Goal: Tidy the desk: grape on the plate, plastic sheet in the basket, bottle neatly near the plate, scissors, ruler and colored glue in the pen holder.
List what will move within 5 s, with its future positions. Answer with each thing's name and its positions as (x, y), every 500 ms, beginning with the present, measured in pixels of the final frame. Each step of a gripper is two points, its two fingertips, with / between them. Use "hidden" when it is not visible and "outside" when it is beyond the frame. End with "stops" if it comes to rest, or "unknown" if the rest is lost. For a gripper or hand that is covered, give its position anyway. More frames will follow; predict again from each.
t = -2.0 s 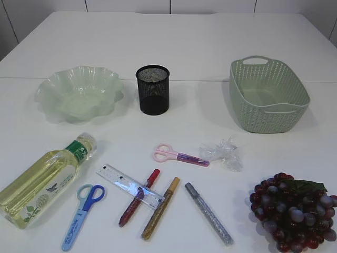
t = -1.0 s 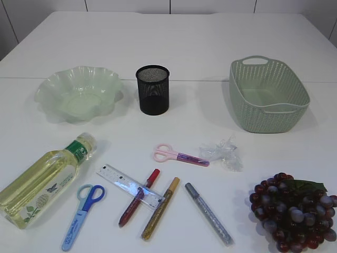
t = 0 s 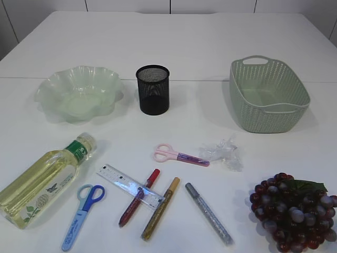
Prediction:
bunch of dark red grapes: (293, 212) (293, 212) (293, 212) (293, 212) (293, 212) (292, 213) (296, 199) (301, 151) (282, 98) (230, 87) (199, 65)
robot's left gripper: outside outside outside/(12, 148) outside/(17, 145) outside/(16, 149) outside/(15, 152) outside/(14, 156) outside/(18, 160) (17, 157)/(38, 155) (67, 142)/(83, 149) (120, 84)/(136, 102)
robot's right gripper: outside outside (320, 191)/outside (303, 202)/outside (288, 214)/(323, 222) (294, 221)/(307, 224) (300, 198)/(310, 200) (309, 117)/(318, 121) (276, 78)/(284, 83) (210, 67)/(219, 72) (190, 4)/(199, 13)

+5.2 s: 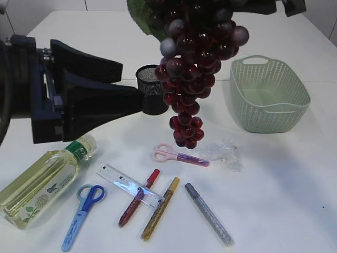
bunch of dark red grapes: (191, 54) (149, 67) (137, 75) (140, 80) (144, 95) (146, 116) (132, 102) (90, 54) (70, 35) (73, 46) (85, 73)
robot's left gripper: (126, 70)/(145, 93) (145, 85)/(161, 113) (153, 98)/(163, 119) (156, 104)/(160, 112) (157, 105)/(161, 113) (158, 106)/(162, 114) (145, 93)/(149, 100) (93, 27)/(99, 32) (79, 14)/(86, 17) (80, 40)/(86, 42) (76, 55)/(92, 60)
robot's right gripper: outside/(187, 1) (121, 3)/(134, 14) (111, 4)/(125, 15) (118, 14)/(137, 27) (130, 32)/(168, 42) (210, 65)/(242, 58) (307, 86)/outside (326, 132)/outside outside (334, 151)/outside (335, 152)/outside

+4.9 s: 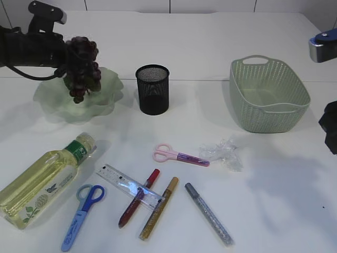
bunch of dark red grapes: (82, 67) (92, 88) stops
robot's left gripper: (78, 57)/(90, 61) (73, 56)/(91, 62) (63, 76)/(80, 82) (20, 97)/(40, 102) outside/(18, 115) outside outside outside outside outside outside
robot's right gripper: (335, 152)/outside (335, 152)/outside (335, 153)/outside (322, 158)/outside (279, 151)/(312, 140) (225, 144)/(253, 137) (209, 154)/(237, 149) (214, 144)/(243, 140) (213, 155)/(241, 152) (210, 159)/(235, 156) (220, 160)/(229, 159)

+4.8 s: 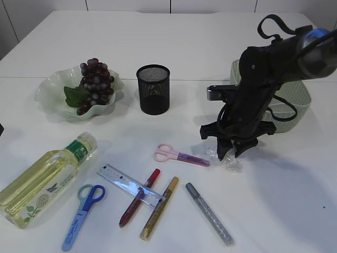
crumpled clear plastic sheet: (225, 157) (224, 142) (246, 114) (268, 86) (269, 100) (267, 105) stops
robot's left gripper: outside outside outside outside/(3, 128) outside/(5, 127) outside/(5, 125) outside/(16, 146) (16, 158)/(41, 170) (28, 169)/(51, 183) (35, 182)/(57, 195) (41, 191)/(59, 204)
robot's right gripper: (218, 160)/(229, 158) (217, 135)/(225, 134) (247, 69)/(255, 69) (267, 79)/(279, 79) (269, 85)/(299, 84) (304, 81)/outside outside outside outside stops

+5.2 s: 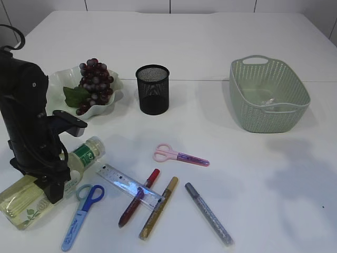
bottle of yellow tea: (49, 184) (53, 176) (47, 151) (32, 115) (25, 84) (33, 77) (44, 96) (55, 110) (58, 118) (58, 119) (57, 120)
robot's left gripper: (41, 190)/(57, 202) (46, 189)/(62, 199) (41, 157)/(58, 168) (25, 146)/(47, 155) (35, 86)/(58, 87) (36, 76)/(58, 76) (45, 108)/(65, 112) (57, 118)/(75, 122) (60, 126)/(78, 129) (56, 125)/(82, 130) (51, 108)/(79, 114)

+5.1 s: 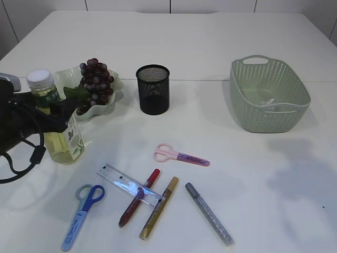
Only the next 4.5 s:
robot's left gripper: (48, 99)/(76, 105) (25, 64)/(58, 71) outside/(14, 93) outside outside outside outside outside/(2, 176) outside/(5, 173) outside/(4, 173)
robot's right gripper: outside outside outside outside outside (264, 113)/(294, 103) (196, 136)/(209, 120) (172, 155)/(180, 138) (170, 157)/(177, 140) (170, 163)/(176, 146)

